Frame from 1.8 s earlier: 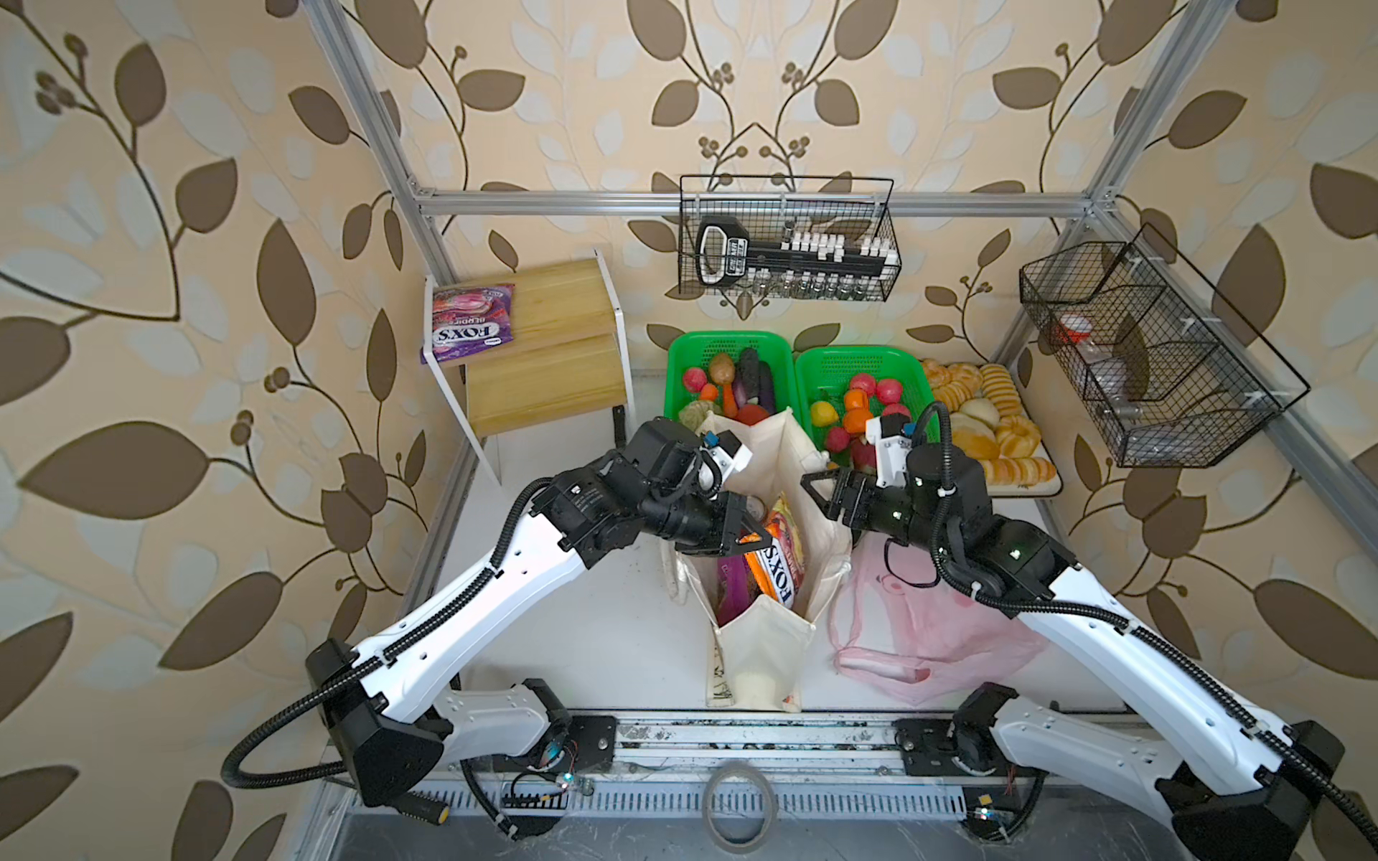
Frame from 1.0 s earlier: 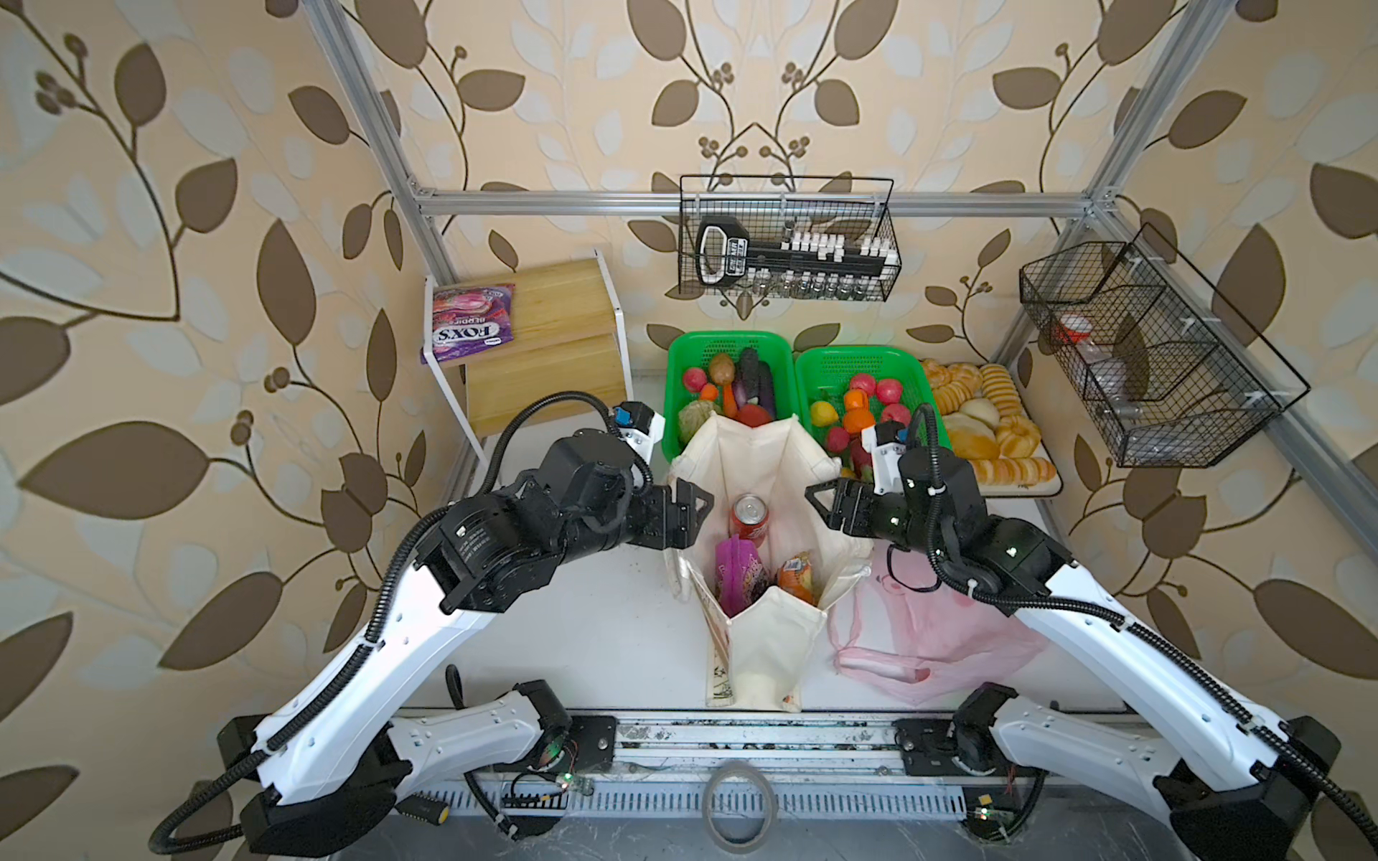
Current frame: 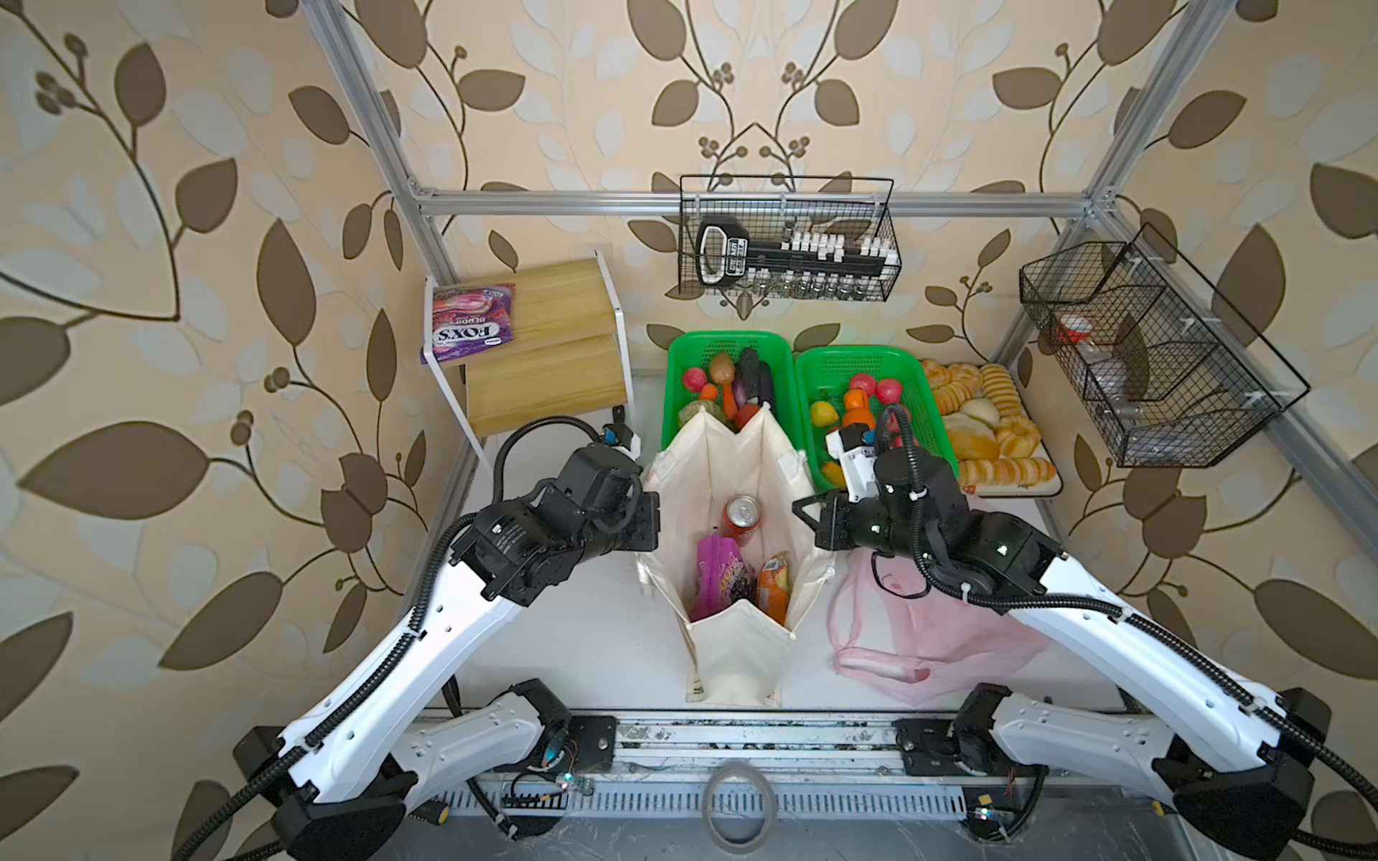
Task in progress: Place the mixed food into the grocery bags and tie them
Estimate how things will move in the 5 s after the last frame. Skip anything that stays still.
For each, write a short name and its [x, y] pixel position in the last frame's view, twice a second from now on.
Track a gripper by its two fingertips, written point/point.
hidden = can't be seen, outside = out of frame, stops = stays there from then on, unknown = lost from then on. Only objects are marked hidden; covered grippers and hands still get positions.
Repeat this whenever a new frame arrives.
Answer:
cream canvas tote bag: [738, 553] [651, 549] [583, 540] [528, 530] [474, 519] [459, 521] stops
orange Fox's candy packet: [773, 588] [699, 578] [634, 571] [574, 566] [514, 561] hidden hidden hidden hidden hidden hidden
magenta snack packet: [719, 575] [642, 564] [583, 555] [535, 549] [488, 542] [466, 541] hidden [463, 540] stops
red drink can: [741, 517] [662, 515] [606, 511] [564, 506] [523, 500] [511, 497] hidden [508, 495] stops
pink plastic bag: [952, 601] [952, 601] [952, 601] [952, 601] [952, 601] [952, 601] [952, 601] [952, 601] [952, 601] [950, 601] [915, 602]
robot's left gripper: [647, 509]/[648, 509] [530, 501]/[531, 500] [472, 486]/[473, 485] [401, 462]/[402, 461] [376, 455]/[382, 448] [351, 440]/[385, 406] [528, 342]/[556, 322] [773, 524]/[806, 531] [755, 529]/[793, 539] stops
robot's right gripper: [794, 507]/[795, 507] [726, 504]/[727, 504] [635, 491]/[636, 491] [562, 472]/[563, 472] [528, 486]/[529, 486] [507, 461]/[534, 458] [653, 435]/[688, 428] [882, 549]/[915, 561] [894, 591]/[929, 604] [896, 601]/[920, 607] [887, 566]/[889, 566]

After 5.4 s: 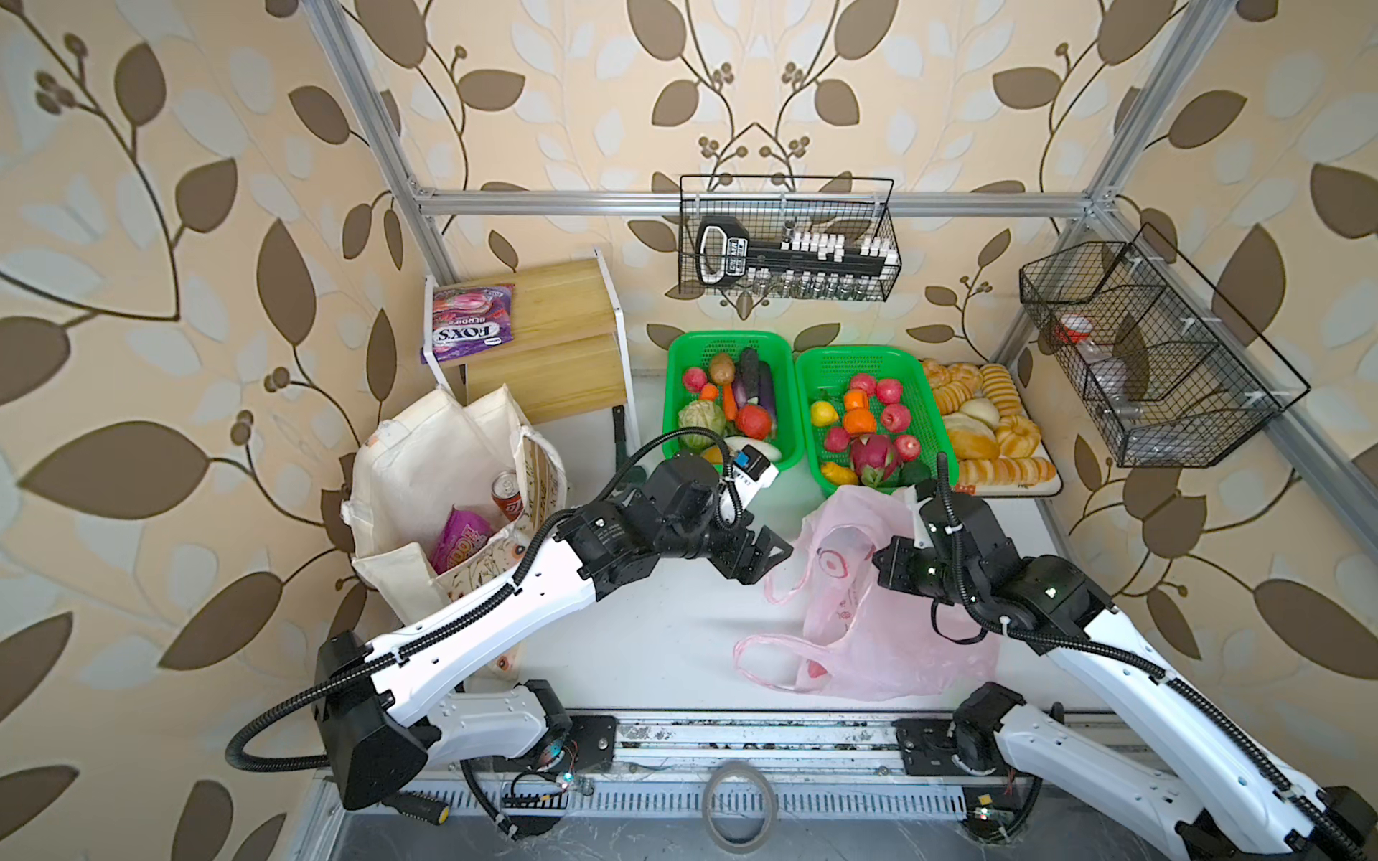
pink plastic bag: [883, 603] [872, 594] [867, 592] [855, 592] [837, 591] [830, 590] [830, 590] [855, 595] [870, 600] stops
robot's left gripper: [754, 520]/[789, 550] [784, 548]/[812, 595] [787, 547]/[788, 548] [824, 549]/[824, 549] [815, 538]/[816, 539] [817, 538]/[818, 539] [802, 519]/[803, 520] [805, 475]/[810, 479] [796, 453]/[837, 482] [735, 405]/[780, 419] [702, 391]/[747, 397]
robot's right gripper: [874, 559]/[875, 559] [865, 553]/[866, 553] [877, 557]/[878, 558] [842, 566]/[869, 569] [810, 578]/[847, 582] [794, 562]/[826, 574] [816, 566]/[817, 567] [859, 576]/[860, 576] [882, 567]/[882, 568] stops

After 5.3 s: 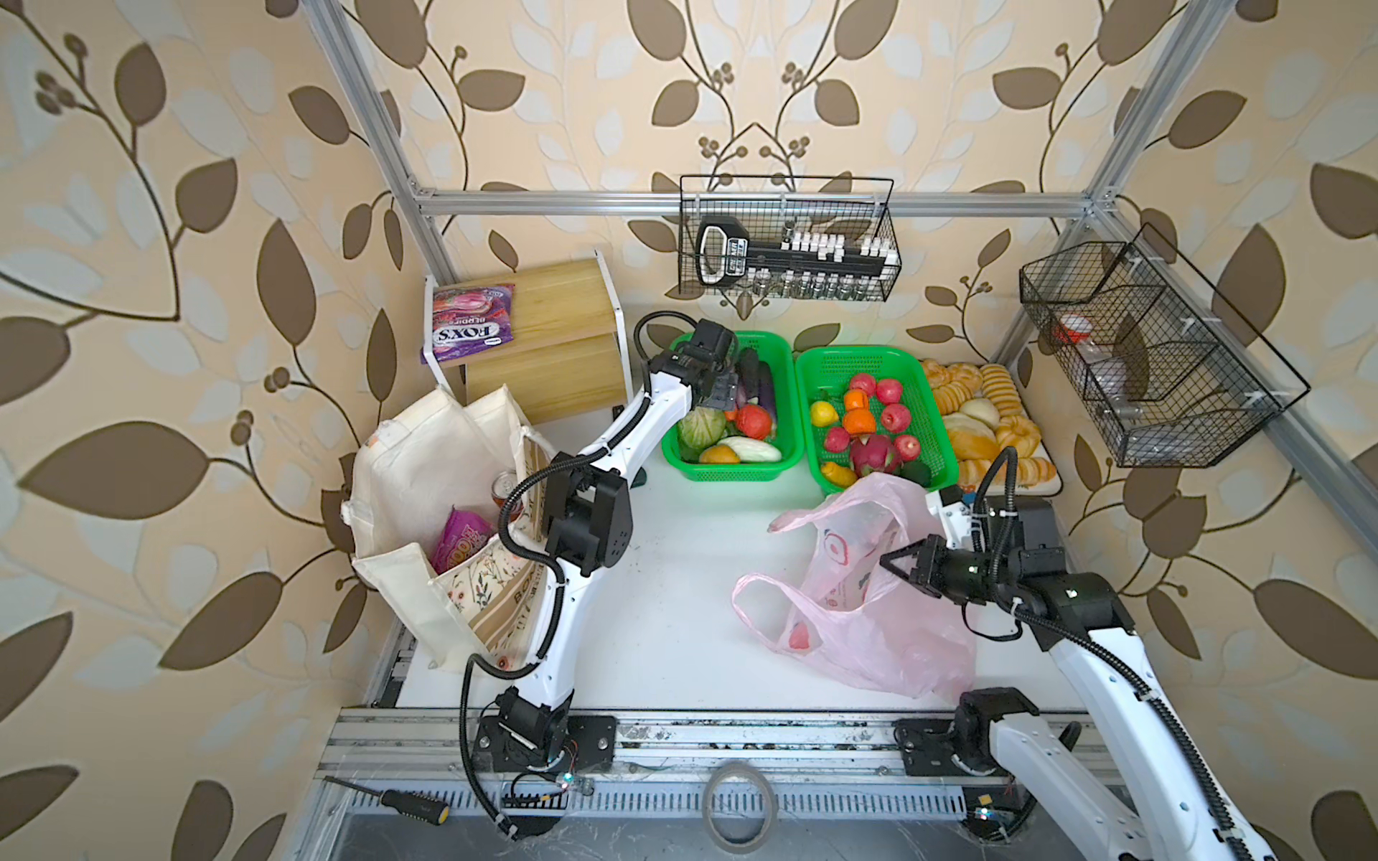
pink plastic bag: [872, 592] [872, 592] [869, 587] [865, 579] [859, 577] [845, 568] [842, 562] [835, 562] [839, 569] [848, 583] [847, 582]
green cabbage: [702, 426] [702, 428] [705, 413] [709, 388] [812, 504] [817, 529] [812, 532] [805, 562] [816, 565] [823, 585] [823, 585]
robot's left gripper: [681, 388]/[725, 394] [686, 408]/[725, 415] [693, 409]/[719, 415] [687, 367]/[717, 373] [798, 474]/[819, 494] [819, 512]/[839, 533] [798, 502]/[827, 528] [810, 499]/[844, 538] [795, 478]/[832, 521] [702, 430]/[752, 442] [727, 410]/[771, 416]
robot's right gripper: [882, 560]/[882, 561] [880, 561]/[881, 561] [882, 557]/[882, 558] [876, 545]/[876, 545] [872, 541]/[872, 542] [862, 540]/[863, 541] [856, 530]/[856, 530] [855, 528]/[855, 529] [868, 548]/[869, 549] [882, 553]/[882, 554] [881, 551]/[881, 551]

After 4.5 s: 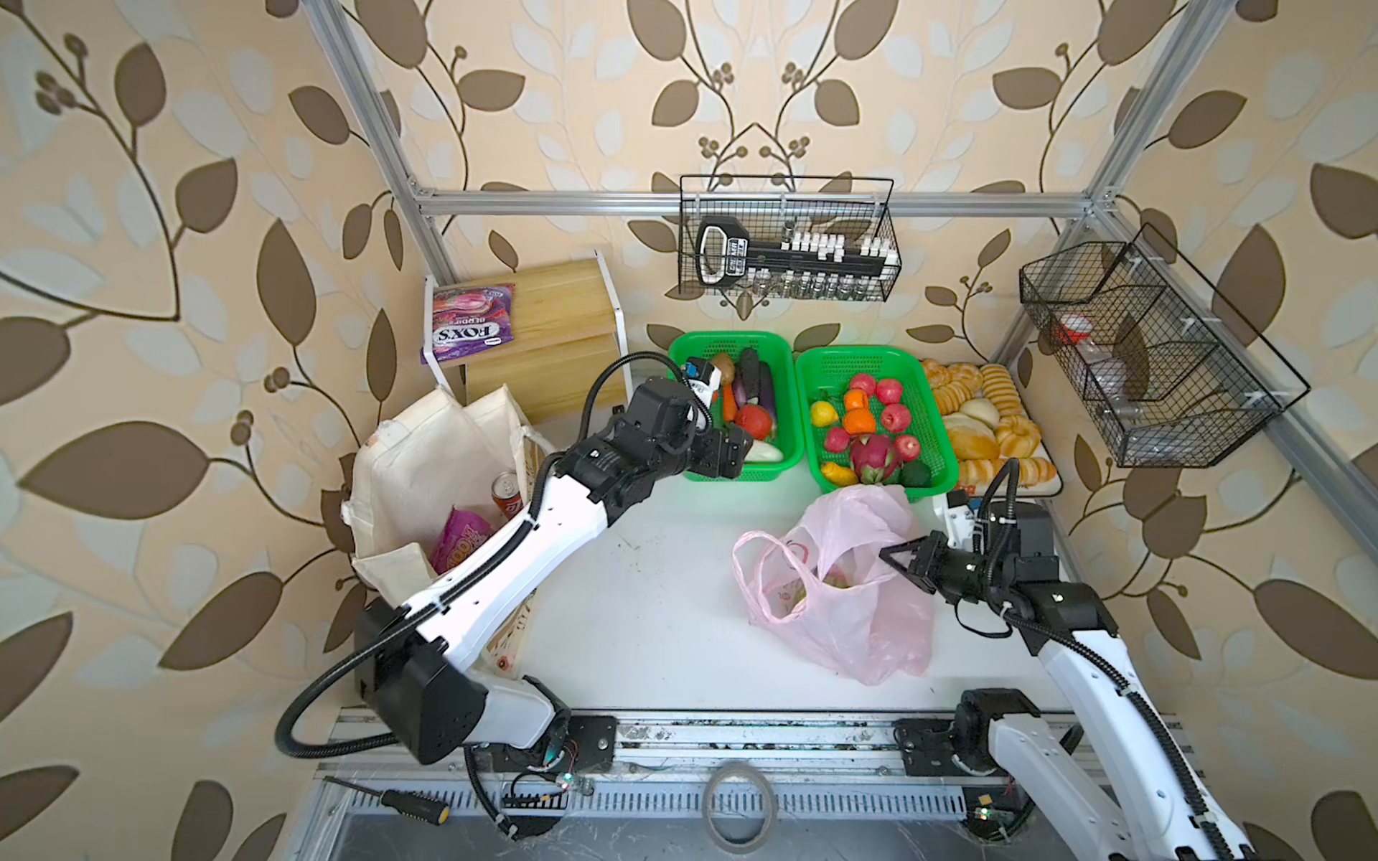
red tomato: [754, 422] [754, 422] [754, 422] [754, 422] [756, 424] [756, 424] [756, 424] [755, 416] [770, 415] [844, 533] [836, 531]
robot's left gripper: [702, 430]/[752, 442] [726, 410]/[771, 416] [739, 414]/[779, 422] [743, 425]/[769, 431] [745, 385]/[771, 392] [739, 398]/[779, 406] [740, 421]/[777, 424] [747, 425]/[775, 427] [738, 386]/[769, 392] [833, 528]/[856, 551] [812, 518]/[843, 538]

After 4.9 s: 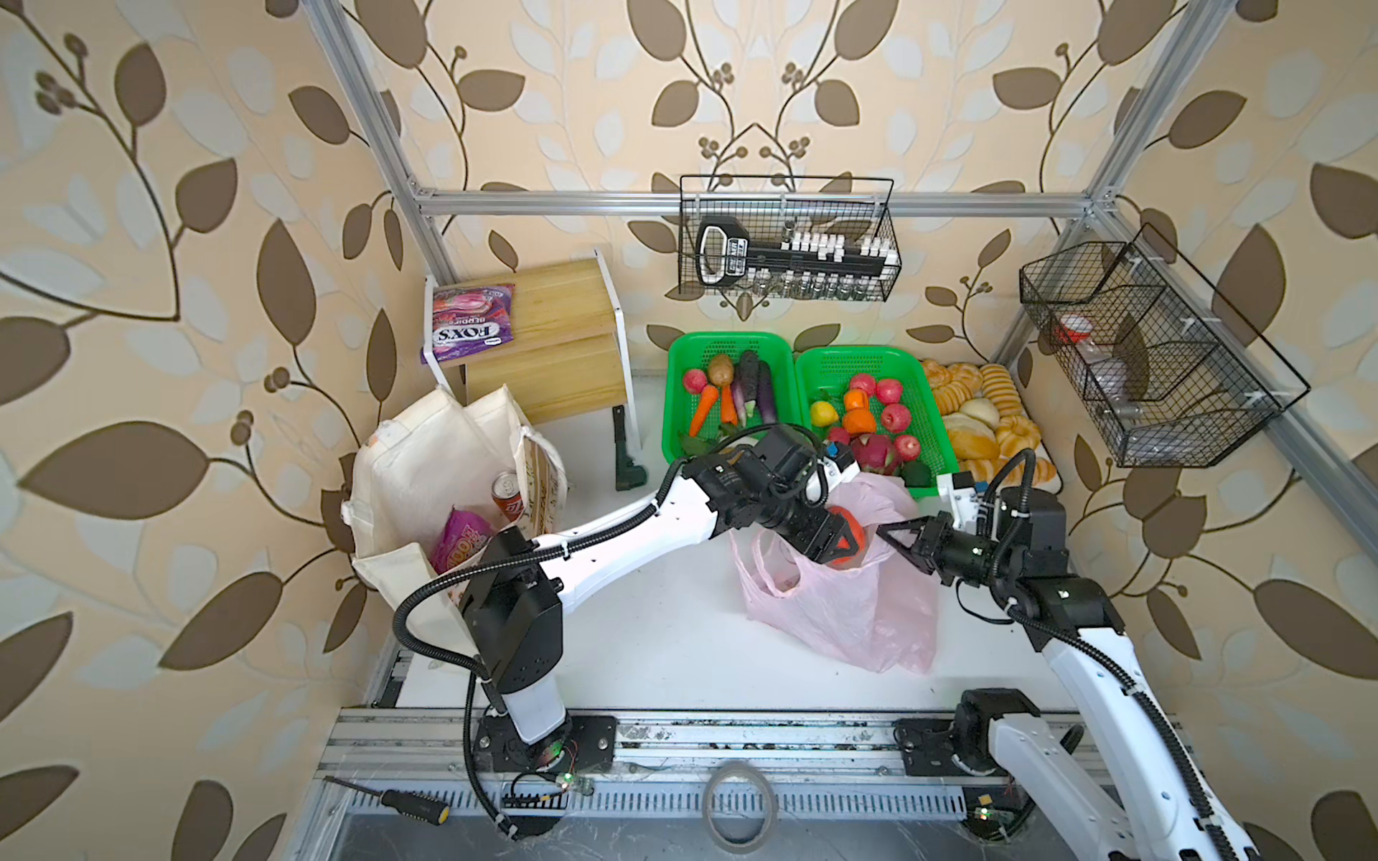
red tomato: [842, 536] [812, 512] [748, 489] [744, 547] [795, 536] [806, 512] [783, 492] [702, 476] [668, 472] [677, 481] [737, 509]
robot's left gripper: [823, 524]/[852, 546] [792, 500]/[827, 519] [692, 474]/[729, 480] [726, 559]/[757, 563] [786, 546]/[807, 548] [795, 518]/[813, 510] [789, 494]/[807, 490] [687, 474]/[720, 468] [651, 477]/[687, 473] [648, 480]/[685, 479] [718, 493]/[745, 497]
robot's right gripper: [879, 530]/[879, 530] [876, 538]/[877, 539] [877, 537]/[877, 538] [875, 530]/[876, 531] [872, 536]/[872, 537] [871, 542]/[872, 544] [902, 502]/[915, 510] [779, 540]/[806, 545] [768, 524]/[801, 542] [804, 484]/[805, 485] [866, 484]/[866, 485]

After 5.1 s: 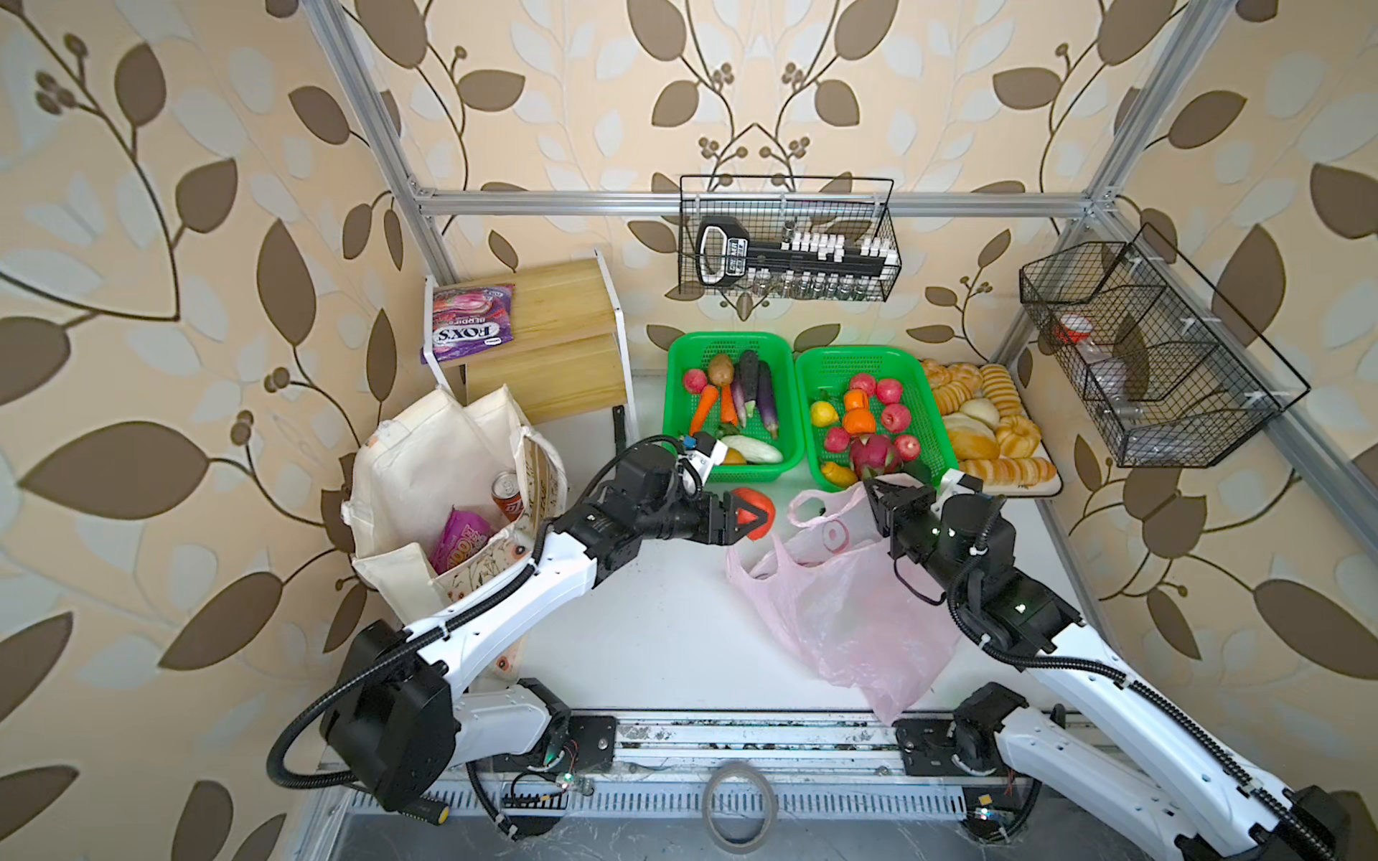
pink plastic bag: [848, 596] [844, 594] [844, 588] [848, 584] [858, 583] [864, 583] [862, 582] [862, 575] [856, 559] stops
red tomato: [749, 514] [810, 540] [827, 519] [809, 549] [859, 573] [904, 588] [904, 588] [904, 588] hidden hidden hidden
robot's left gripper: [738, 513]/[764, 517] [792, 537]/[817, 542] [820, 518]/[843, 522] [829, 530]/[860, 540] [815, 523]/[846, 545] [735, 485]/[779, 515] [735, 519]/[771, 519] [765, 521]/[766, 521] [783, 573]/[787, 593] [745, 487]/[778, 540] [654, 402]/[703, 402]
robot's right gripper: [867, 482]/[867, 483] [850, 475]/[850, 476] [837, 467]/[837, 468] [853, 466]/[853, 467] [888, 465]/[887, 466] [897, 465]/[897, 466] [898, 465]/[897, 466] [901, 461]/[901, 462] [906, 434]/[906, 435] stops

